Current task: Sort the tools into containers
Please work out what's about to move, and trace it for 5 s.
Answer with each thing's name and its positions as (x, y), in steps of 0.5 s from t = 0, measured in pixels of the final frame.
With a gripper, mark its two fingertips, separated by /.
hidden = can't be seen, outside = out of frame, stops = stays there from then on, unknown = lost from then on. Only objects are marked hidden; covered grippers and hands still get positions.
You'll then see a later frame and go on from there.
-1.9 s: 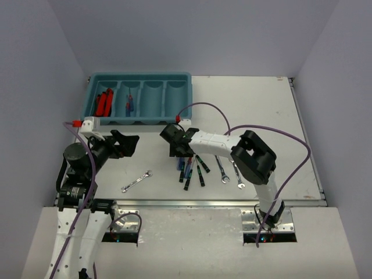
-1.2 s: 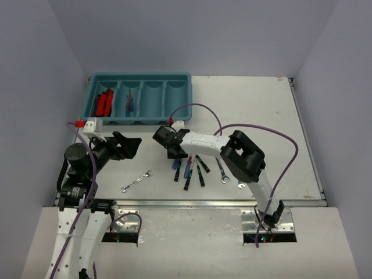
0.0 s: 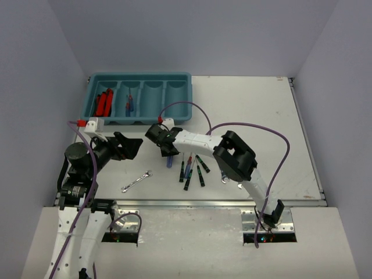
blue and red screwdriver: (170, 153) (173, 163) (173, 158) (169, 143) (145, 111) (129, 104) hidden hidden hidden (127, 105) (127, 105)
blue and red screwdriver: (189, 164) (189, 164) (189, 164) (189, 164) (189, 164) (189, 164) (189, 164) (189, 164) (189, 164) (187, 162) (163, 127)
robot's left gripper: (123, 137)/(141, 139) (124, 137)/(141, 139) (150, 148)/(158, 150) (167, 147)/(167, 147) (141, 99)/(142, 99) (116, 88)/(121, 87) (127, 92)/(148, 88) (184, 147)/(192, 149) (189, 153)/(193, 154) (191, 155)/(192, 156) (191, 150)/(192, 150)
robot's right gripper: (168, 152)/(173, 152) (171, 163)/(174, 162) (171, 162)/(173, 160) (167, 161)/(169, 159) (191, 149)/(209, 142) (214, 162)/(232, 155) (216, 166)/(235, 159) (218, 166)/(237, 159) stops

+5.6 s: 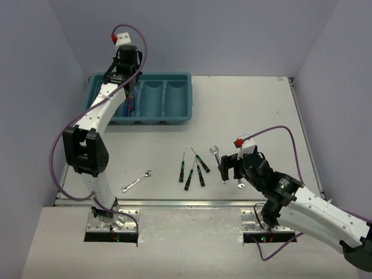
blue and red screwdriver: (134, 86) (132, 99) (132, 101) (132, 101) (132, 101) (132, 101) (132, 101) (132, 101) hidden (132, 101) (132, 101)
black and green screwdriver: (202, 162) (202, 162) (202, 162) (201, 162) (198, 158) (192, 149) (185, 149) (177, 124) (150, 97) (152, 106) (153, 106)
robot's left gripper: (128, 68)/(129, 68) (115, 86)/(130, 86) (110, 97)/(130, 90) (128, 140)/(146, 139) (133, 140)/(150, 141) (166, 146)/(175, 150) (188, 143)/(189, 143) (168, 98)/(169, 98) (140, 90)/(154, 91) (137, 103)/(160, 101) (132, 136)/(153, 136)
robot's right gripper: (219, 166)/(238, 159) (218, 167)/(237, 160) (216, 172)/(235, 165) (203, 164)/(211, 159) (206, 164)/(207, 164) (194, 160)/(195, 159) (188, 164)/(188, 163) (210, 156)/(227, 152) (216, 168)/(232, 164) (201, 175)/(210, 171) (200, 177)/(201, 177)

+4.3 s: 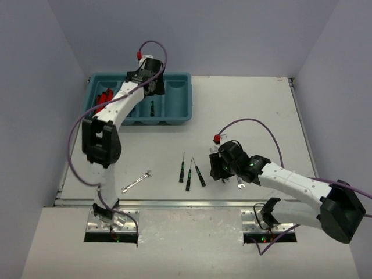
black and green screwdriver: (199, 173) (199, 173) (212, 171) (215, 156) (219, 160) (171, 102) (155, 95) (153, 106) stops
robot's left gripper: (136, 92)/(155, 92) (131, 127)/(152, 125) (137, 137)/(156, 137) (196, 153)/(207, 158) (227, 150)/(227, 150) (178, 92)/(178, 92) (143, 82)/(143, 82) (139, 84)/(157, 84) (112, 107)/(133, 102) (110, 140)/(131, 135) (112, 138)/(133, 135)
robot's right gripper: (211, 174)/(220, 171) (197, 178)/(203, 175) (213, 175)/(214, 175) (215, 161)/(217, 160) (218, 167)/(219, 166) (224, 167)/(243, 162) (222, 174)/(240, 168) (218, 175)/(235, 168) (201, 179)/(219, 173) (191, 174)/(209, 171) (188, 174)/(202, 172)

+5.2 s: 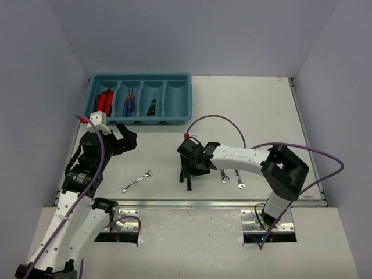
black and green screwdriver: (188, 177) (196, 177) (200, 174) (196, 165) (187, 154) (166, 113) (154, 94) (154, 98) (156, 101) stops
robot's left gripper: (113, 138)/(134, 135) (114, 138)/(135, 135) (123, 139)/(142, 138) (180, 153)/(188, 159) (194, 151)/(194, 151) (155, 100)/(155, 100) (150, 85)/(150, 85) (149, 87)/(149, 87) (138, 88)/(158, 87) (120, 119)/(142, 116) (141, 133)/(161, 132)
robot's right gripper: (186, 175)/(198, 174) (189, 177)/(194, 176) (201, 171)/(201, 171) (194, 165)/(194, 165) (192, 165)/(192, 165) (212, 160)/(232, 153) (220, 167)/(239, 160) (216, 168)/(235, 161) (201, 165)/(220, 157) (178, 166)/(190, 164) (188, 169)/(188, 169)

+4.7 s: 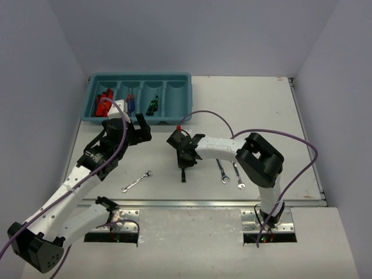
black and green screwdriver: (183, 169) (192, 164) (195, 163) (182, 134) (158, 97) stops
silver wrench: (220, 165) (220, 165) (220, 165) (220, 165) (220, 165) (220, 165) (220, 165) (219, 165) (219, 165) (221, 166) (213, 155)
robot's left gripper: (125, 130)/(147, 127) (166, 142)/(180, 144) (196, 148)/(199, 149) (192, 129)/(192, 129) (141, 75)/(141, 75) (138, 85)/(157, 84) (117, 106)/(139, 101) (125, 141)/(146, 141) (128, 139)/(149, 140) stops
robot's right gripper: (182, 167)/(184, 166) (191, 163)/(191, 163) (196, 162)/(196, 162) (197, 160)/(213, 150) (220, 153)/(240, 148) (219, 164)/(239, 157) (219, 166)/(230, 162) (216, 164)/(221, 163) (218, 165)/(219, 165) (221, 166)/(222, 166) (215, 157)/(216, 157)

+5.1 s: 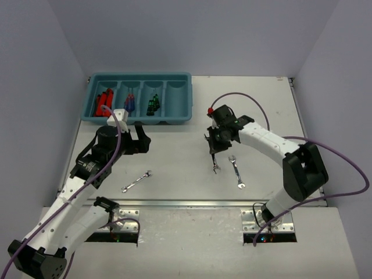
silver wrench: (212, 153) (183, 113) (183, 99) (177, 104) stops
silver wrench: (237, 172) (237, 172) (237, 172) (237, 172) (237, 172) (237, 172) (236, 173) (212, 151) (178, 96) (175, 99) (175, 102)
robot's left gripper: (128, 138)/(148, 140) (126, 138)/(147, 139) (125, 137)/(146, 138) (125, 137)/(145, 138) (122, 136)/(143, 137) (124, 137)/(145, 138) (126, 137)/(146, 138) (123, 136)/(144, 137) (121, 137)/(142, 136) (122, 138)/(143, 137) (138, 149)/(157, 156)
robot's right gripper: (211, 152)/(212, 151) (181, 107)/(182, 107) (182, 95)/(183, 95) (175, 93)/(185, 93) (217, 143)/(236, 141) (231, 170)/(241, 168) (234, 172)/(234, 172) (212, 152)/(212, 152) (176, 87)/(176, 87) (171, 90)/(185, 93) (210, 136)/(225, 129)

